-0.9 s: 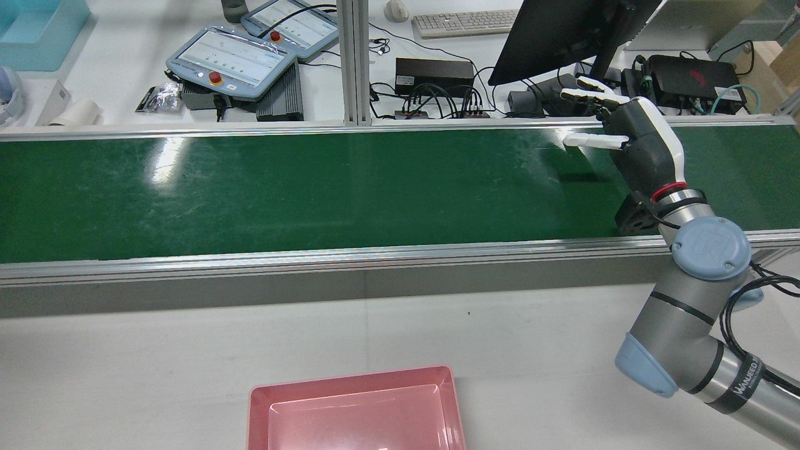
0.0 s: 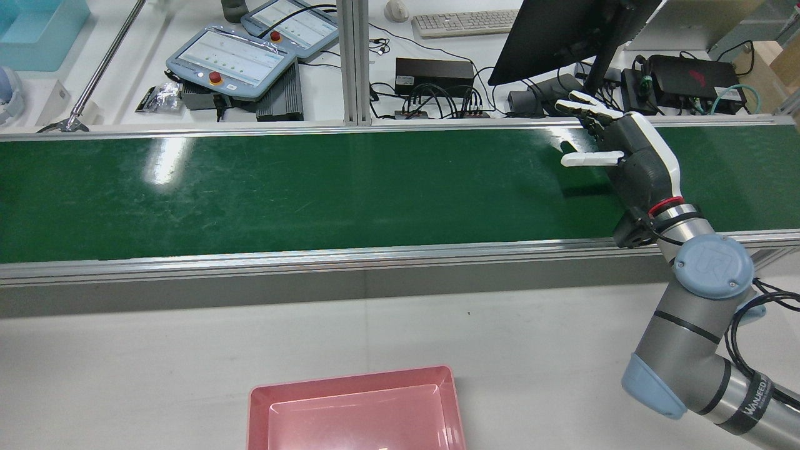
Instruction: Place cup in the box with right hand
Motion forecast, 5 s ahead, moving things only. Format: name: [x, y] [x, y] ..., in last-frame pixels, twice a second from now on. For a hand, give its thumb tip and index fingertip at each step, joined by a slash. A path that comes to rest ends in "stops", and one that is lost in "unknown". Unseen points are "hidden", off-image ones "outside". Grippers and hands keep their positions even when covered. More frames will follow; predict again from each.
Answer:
light blue plastic cup: hidden [22, 182] [82, 171] [127, 169] [193, 167] [274, 165] [349, 163] [404, 161] [466, 159] [518, 158] [564, 155]
right robot hand: [561, 160]/[556, 103] [552, 165]/[549, 112] [549, 173]/[542, 120] [547, 171]/[541, 122] [548, 173]/[542, 121] [548, 172]/[543, 120] [548, 171]/[543, 120] [548, 171]/[542, 118] [548, 174]/[539, 120] [546, 180]/[536, 125] [541, 176]/[538, 126]

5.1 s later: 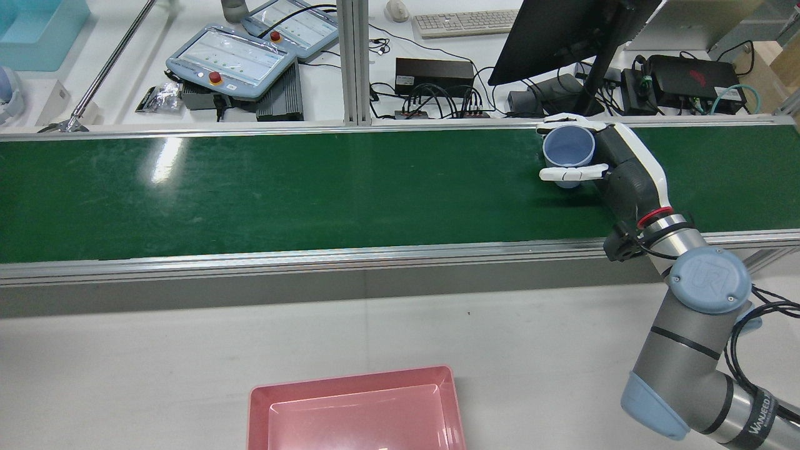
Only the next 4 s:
light blue plastic cup: [569, 155] [580, 147] [566, 150] [495, 228] [421, 314] [378, 408] [376, 410] stops
right robot hand: [540, 175]/[539, 126] [551, 160]/[551, 122] [547, 157]/[535, 119] [473, 249]/[456, 201] [398, 350]/[375, 292] [376, 437]/[343, 377] [434, 364]/[402, 300] [492, 290]/[462, 224] [539, 230]/[510, 161]

